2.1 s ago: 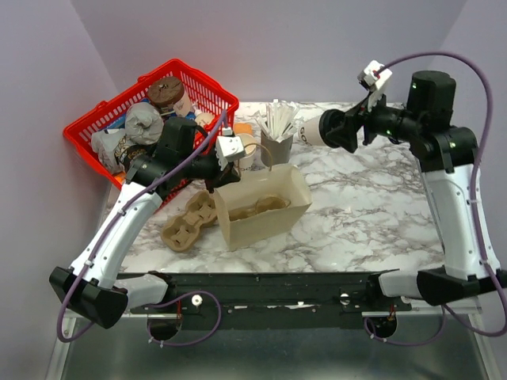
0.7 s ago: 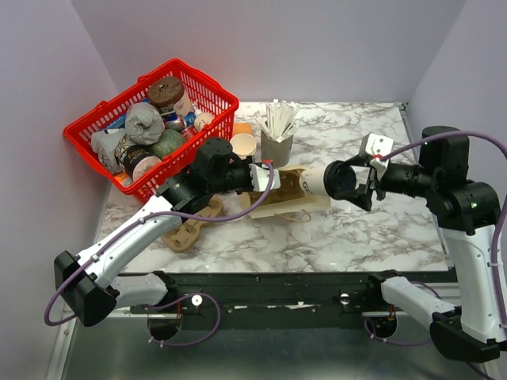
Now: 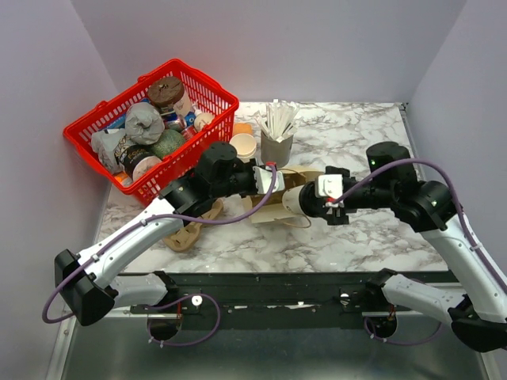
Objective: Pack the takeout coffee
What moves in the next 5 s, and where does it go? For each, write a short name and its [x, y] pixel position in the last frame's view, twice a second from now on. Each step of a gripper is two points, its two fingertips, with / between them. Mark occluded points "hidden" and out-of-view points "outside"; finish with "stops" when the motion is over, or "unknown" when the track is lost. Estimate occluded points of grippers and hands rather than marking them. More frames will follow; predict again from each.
white coffee cup with black lid: [302, 200] [295, 188] [284, 196] [279, 200] [281, 201] [283, 202] hidden hidden hidden hidden hidden
robot's left gripper: [271, 175]/[271, 175] [269, 177]/[269, 177] [269, 177]/[269, 177] [266, 180]/[266, 180] [267, 182]/[267, 182] [268, 183]/[268, 183] [272, 182]/[273, 186] [270, 174]/[278, 191] [265, 158]/[279, 179] [248, 137]/[265, 156] [248, 144]/[264, 162]
robot's right gripper: [316, 212]/[315, 183] [301, 202]/[302, 173] [298, 213]/[296, 185] [283, 213]/[281, 187] [279, 212]/[278, 186] [292, 218]/[288, 193] [298, 212]/[295, 188] [297, 210]/[294, 186] [297, 207]/[295, 183] [295, 206]/[294, 182] [293, 207]/[291, 184]

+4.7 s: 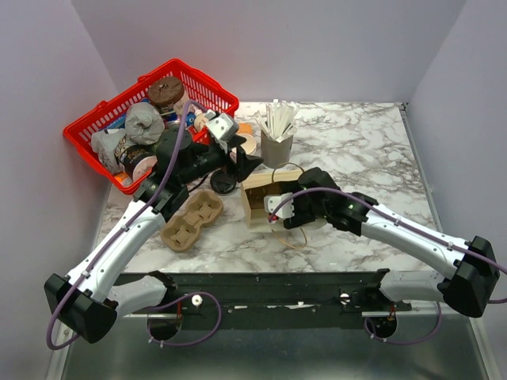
brown paper bag: [283, 201] [282, 201] [282, 200] [281, 199] [280, 197] [281, 194] [282, 190] [282, 188] [282, 185] [282, 183] [284, 182]
cardboard cup carrier: [278, 199] [278, 198] [278, 198] [278, 196] [278, 195] [279, 192] [280, 189] [280, 187] [280, 185] stops
robot's left gripper: [247, 139]/[264, 158] [249, 147]/[264, 165] [253, 152]/[266, 169] [253, 155]/[266, 170] [245, 153]/[258, 165] stops
robot's right gripper: [294, 208]/[292, 184] [293, 206]/[291, 183] [294, 205]/[291, 181] [292, 202]/[288, 179] [290, 202]/[285, 180] [288, 199]/[283, 177] [290, 195]/[286, 173] [289, 195]/[285, 173] [289, 190]/[284, 168] [290, 189]/[285, 167] [293, 190]/[290, 166]

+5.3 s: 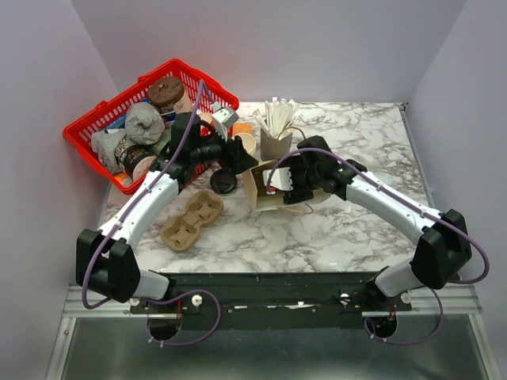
brown paper bag: [285, 182] [286, 182] [288, 182] [291, 181] [293, 179] [293, 176] [296, 170] [295, 163] [290, 174] stops
cardboard cup carrier: [284, 183] [286, 183] [286, 182] [289, 182] [291, 182] [290, 181] [290, 178] [292, 171] hidden hidden hidden
robot's left gripper: [247, 151]/[258, 161] [247, 151]/[259, 162] [255, 156]/[262, 172] [263, 154]/[269, 166] [264, 154]/[267, 158] [266, 155]/[266, 155] [267, 142]/[273, 149] [256, 126]/[265, 138] [247, 115]/[260, 128] [244, 111]/[257, 126] [242, 109]/[254, 123]
robot's right gripper: [293, 191]/[290, 167] [291, 188]/[288, 165] [292, 191]/[290, 163] [294, 192]/[293, 165] [297, 197]/[295, 169] [296, 194]/[296, 165] [294, 185]/[298, 154] [299, 157]/[306, 128] [310, 121]/[323, 90] [324, 167]/[328, 135] [313, 184]/[311, 166]

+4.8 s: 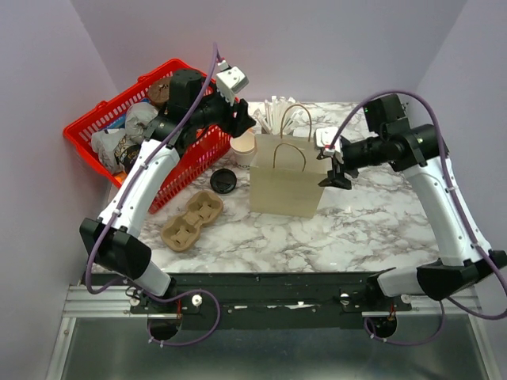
brown paper bag: [290, 175] [289, 175] [294, 177] [313, 182] stops
robot's left gripper: [243, 108]/[255, 121] [241, 102]/[254, 116] [248, 96]/[260, 108] [254, 97]/[264, 104] [264, 107]/[269, 113] [271, 119]/[275, 127] [273, 125]/[275, 129] [275, 126]/[275, 126] [274, 121]/[274, 121] [276, 123]/[280, 129] [281, 126]/[281, 126]
robot's right gripper: [319, 184]/[317, 159] [312, 182]/[312, 176] [327, 182]/[327, 182] [343, 196]/[347, 175] [333, 172]/[345, 147] [330, 169]/[342, 145] [329, 169]/[341, 145] [328, 168]/[341, 145] [328, 165]/[340, 142] stops

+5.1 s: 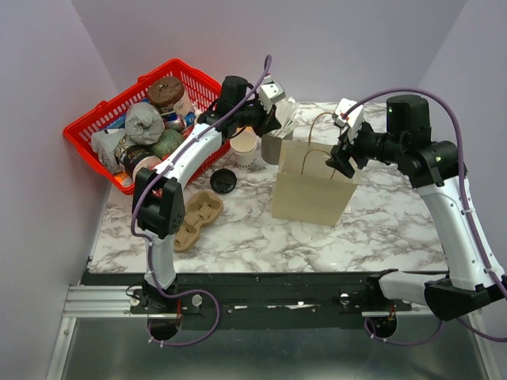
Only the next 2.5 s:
white wrapped straw: [280, 130] [276, 113] [277, 109] [281, 141] [287, 154] hidden
robot's left gripper: [281, 125]/[281, 125] [276, 94]/[276, 94] [268, 90]/[268, 90] [272, 124]/[272, 124] [277, 123]/[284, 137] [209, 74]/[238, 96]
robot's right gripper: [327, 161]/[339, 138] [331, 145]/[348, 123] [348, 111]/[375, 90] [345, 111]/[373, 92] [345, 115]/[375, 94] [356, 98]/[393, 85]

